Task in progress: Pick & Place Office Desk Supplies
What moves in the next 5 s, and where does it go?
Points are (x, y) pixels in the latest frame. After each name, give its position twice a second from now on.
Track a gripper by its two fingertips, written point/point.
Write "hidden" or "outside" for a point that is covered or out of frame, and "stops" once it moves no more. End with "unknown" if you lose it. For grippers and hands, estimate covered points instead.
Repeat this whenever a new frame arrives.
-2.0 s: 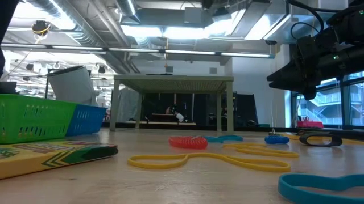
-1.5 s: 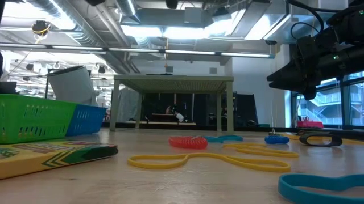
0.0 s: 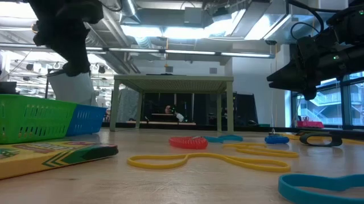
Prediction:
red spiral wristband: (188, 142) (188, 142) (188, 142) (188, 142) (188, 142) (190, 142) (201, 111) (214, 74) (225, 44) (218, 2) (176, 26)
robot's left gripper: (87, 73)/(88, 73) (72, 94)/(75, 95) (97, 80)/(100, 80) (170, 79)/(173, 73) (200, 123)/(201, 126) (194, 143)/(194, 148) (188, 149)/(189, 151) (201, 127)/(202, 127) (222, 19)/(223, 18) outside (186, 41)/(187, 40)

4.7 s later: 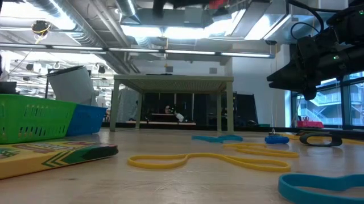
red spiral wristband: (218, 2) (148, 42) (51, 45) (47, 52) hidden hidden hidden hidden hidden hidden hidden
robot's left gripper: outside (145, 50)/(145, 49) (52, 55)/(52, 54) (44, 56)/(43, 56) (11, 91)/(10, 91) outside (22, 79)/(20, 74) (118, 60)/(121, 54) (191, 82)/(195, 79) (195, 138)/(200, 141) (196, 148)/(198, 150)

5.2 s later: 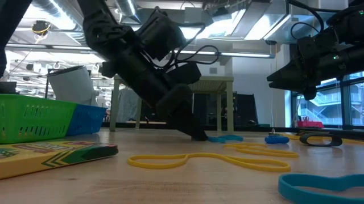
wavy teal wristband: (209, 139) (208, 77) hidden (159, 46) (111, 72) (64, 97) hidden hidden hidden hidden hidden
robot's left gripper: (199, 148)/(199, 148) (216, 81)/(216, 81) outside (177, 39)/(178, 39) (100, 61)/(100, 61) (52, 98)/(52, 98) (50, 100)/(52, 100) (58, 101)/(61, 101) (62, 99)/(66, 100) (48, 94)/(52, 97) (111, 77)/(115, 75)

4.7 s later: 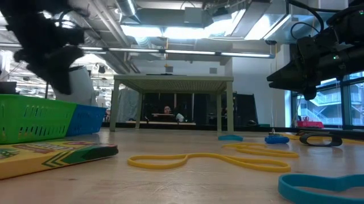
yellow Crayola box: (43, 159) (43, 159) (43, 159) (43, 159) (43, 159) (43, 159) (43, 159) (49, 158) (49, 158) (48, 157) (51, 149)
robot's left gripper: (65, 93)/(70, 95) (133, 57)/(136, 53) (151, 47)/(157, 40) (186, 67)/(188, 55) (121, 29)/outside outside outside outside outside outside outside
robot's right gripper: (266, 80)/(268, 85) (267, 80)/(270, 86) (265, 72)/(268, 78) (264, 62)/(266, 70) (264, 63)/(266, 70) (265, 68)/(267, 74) (265, 70)/(267, 77) (265, 72)/(266, 79) (265, 72)/(266, 79) (265, 73)/(267, 80) (265, 76)/(267, 83)

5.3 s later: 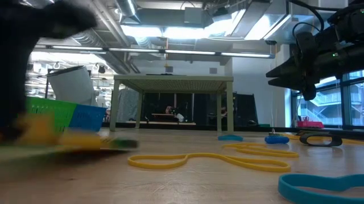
yellow Crayola box: (54, 143) (163, 51) (203, 16) (106, 9) hidden hidden hidden hidden hidden hidden hidden
robot's left gripper: (13, 135)/(13, 135) outside outside outside outside outside outside outside outside outside (103, 29)/(105, 27)
robot's right gripper: (265, 76)/(267, 83) (265, 76)/(267, 83) (265, 76)/(267, 83) (265, 76)/(267, 83) (266, 77)/(268, 83) (266, 77)/(268, 84) (266, 77)/(268, 84) (268, 83)/(271, 89) (269, 87)/(273, 93) (269, 87)/(273, 93) (267, 82)/(271, 89)

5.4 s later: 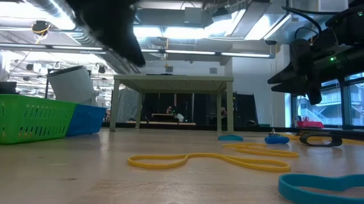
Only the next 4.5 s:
round teal wristband: (230, 138) (230, 138) (230, 138) (229, 138) (228, 138) (227, 138) hidden hidden (125, 35) (56, 60)
robot's left gripper: (138, 63)/(142, 66) (178, 94)/(185, 97) (224, 101)/(234, 102) (229, 136)/(238, 141) (228, 146)/(235, 147) (243, 121)/(243, 121) (229, 14)/(229, 14) outside (136, 39)/(136, 38) (69, 63)/(69, 64)

